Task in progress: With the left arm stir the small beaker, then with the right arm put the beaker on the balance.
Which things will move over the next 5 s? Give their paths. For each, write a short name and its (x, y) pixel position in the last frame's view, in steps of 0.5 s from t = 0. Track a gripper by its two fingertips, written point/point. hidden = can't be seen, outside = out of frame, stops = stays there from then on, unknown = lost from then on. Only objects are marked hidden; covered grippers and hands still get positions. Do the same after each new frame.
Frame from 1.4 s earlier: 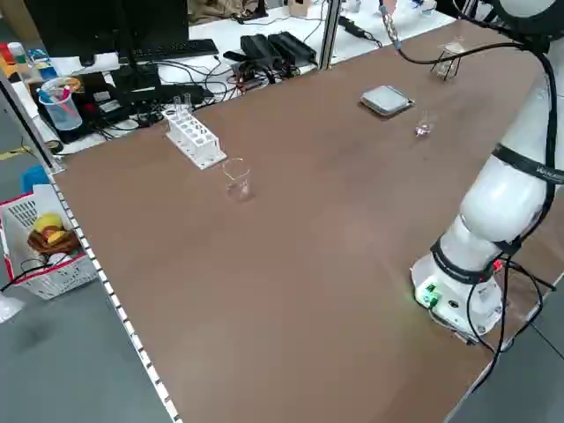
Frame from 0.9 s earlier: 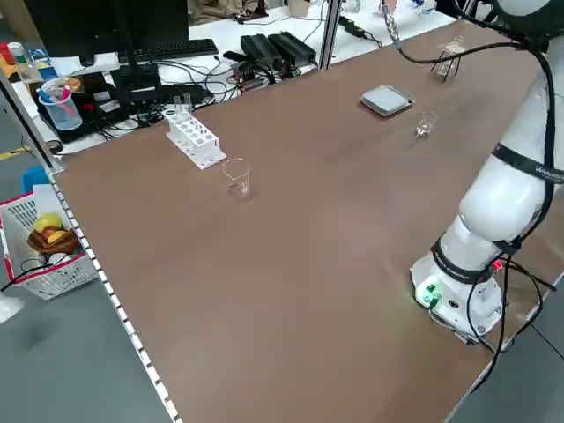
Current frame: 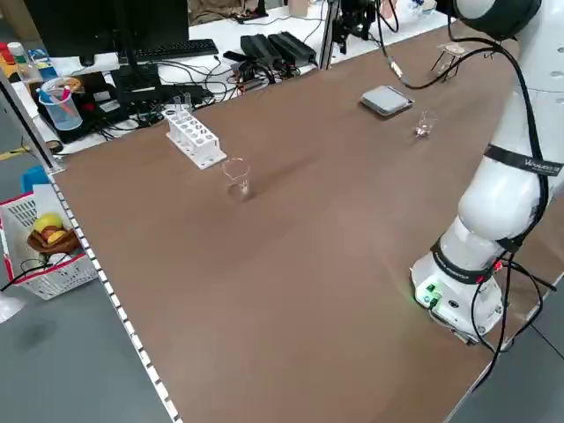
left gripper: (342, 53)/(366, 39) (370, 72)/(388, 62) (399, 91)/(410, 85) (421, 107)/(427, 104) (422, 111)/(427, 109) (423, 116)/(427, 114) (424, 118)/(428, 116) (425, 118)/(428, 117) (425, 116)/(428, 115) stops

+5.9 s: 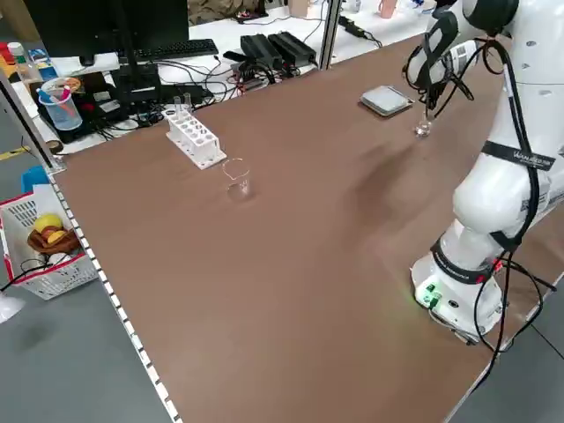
glass stirring rod: (426, 119) (428, 115) (431, 111) (434, 108) (439, 110) stops
left gripper: (428, 109)/(432, 108) (431, 105)/(434, 104) (433, 100)/(437, 100) (437, 97)/(440, 97) (444, 99)/(447, 99) stops

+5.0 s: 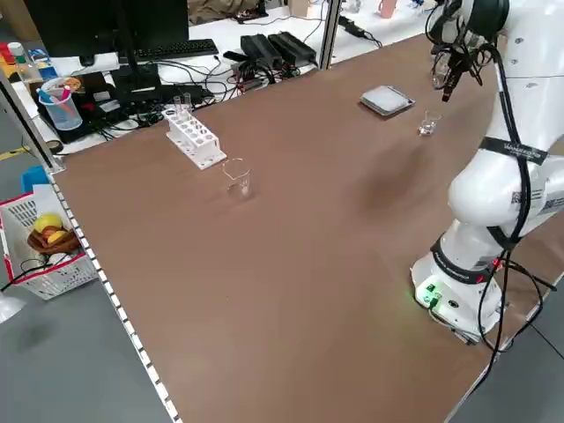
glass stirring rod: (439, 111) (440, 112) (441, 113) (439, 109) (437, 104) (437, 99) (440, 93) (413, 85) (385, 77) (348, 89) (303, 114)
left gripper: (443, 100)/(447, 100) (445, 101)/(448, 101) (446, 102)/(450, 102) (444, 98)/(448, 98) (442, 93)/(445, 93) (441, 88)/(445, 88) (444, 83)/(448, 83) (416, 75)/(420, 75) (388, 67)/(392, 67) (349, 79)/(353, 79) (303, 103)/(307, 103)

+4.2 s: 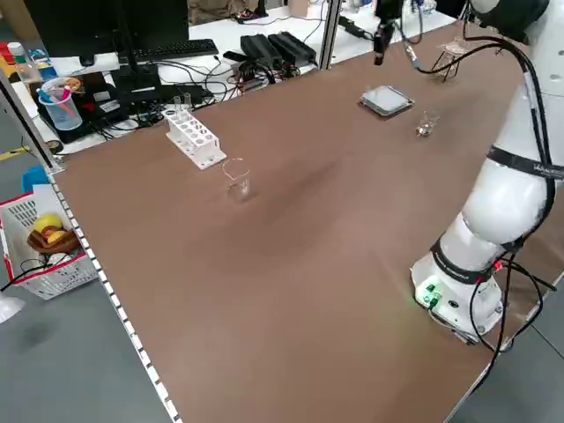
glass stirring rod: (375, 74) (330, 99) (285, 123) (241, 148) (238, 145) (237, 154) (237, 163) (238, 168) (237, 170) stops
left gripper: (376, 64)/(381, 64) (330, 89)/(335, 89) (285, 113)/(289, 113) (239, 137)/(243, 137) (237, 134)/(242, 134) (236, 142)/(240, 142) (235, 151)/(240, 151) (235, 156)/(240, 155) (234, 146)/(244, 143) (232, 132)/(249, 127) (232, 112)/(255, 105)

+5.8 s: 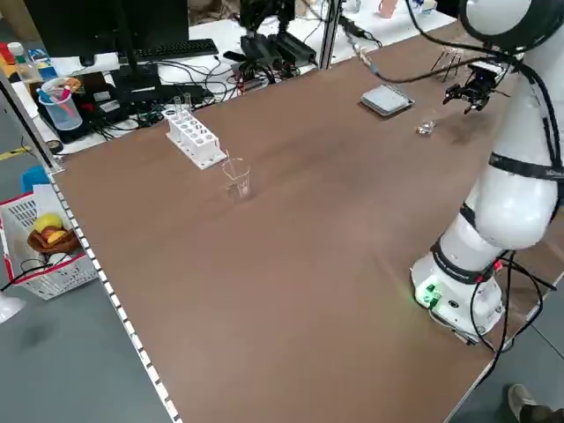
left gripper: (251, 38)/(283, 33) (260, 20)/(292, 22) (266, 13)/(297, 17) (270, 9)/(301, 13) stops
right gripper: (443, 103)/(465, 113) (440, 106)/(461, 116) (436, 108)/(456, 118) (432, 110)/(452, 121) (428, 113)/(448, 123) (427, 115)/(447, 126) (425, 118)/(445, 129) (424, 120)/(444, 131) (424, 121)/(442, 133) stops

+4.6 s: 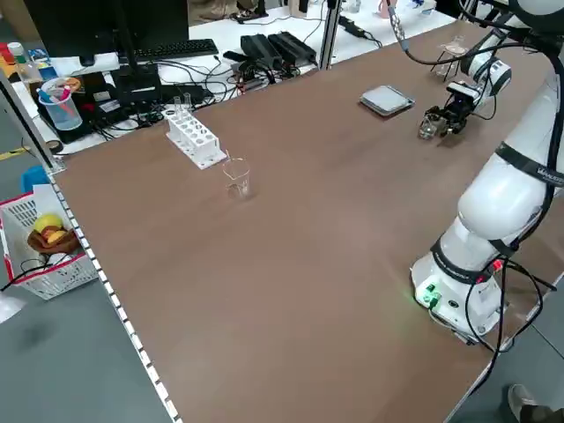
small glass beaker: (429, 126) (429, 125) (428, 124) (423, 107) (418, 89) (413, 75) (407, 76) (401, 78) (396, 80) (393, 83) (392, 85)
right gripper: (423, 123)/(440, 135) (422, 122)/(438, 132) (421, 121)/(435, 130) (417, 103)/(430, 112) (412, 85)/(425, 94) (408, 71)/(420, 80) (402, 72)/(413, 81) (397, 73)/(407, 82) (392, 75)/(401, 85) (389, 78)/(398, 88) (388, 80)/(396, 90)

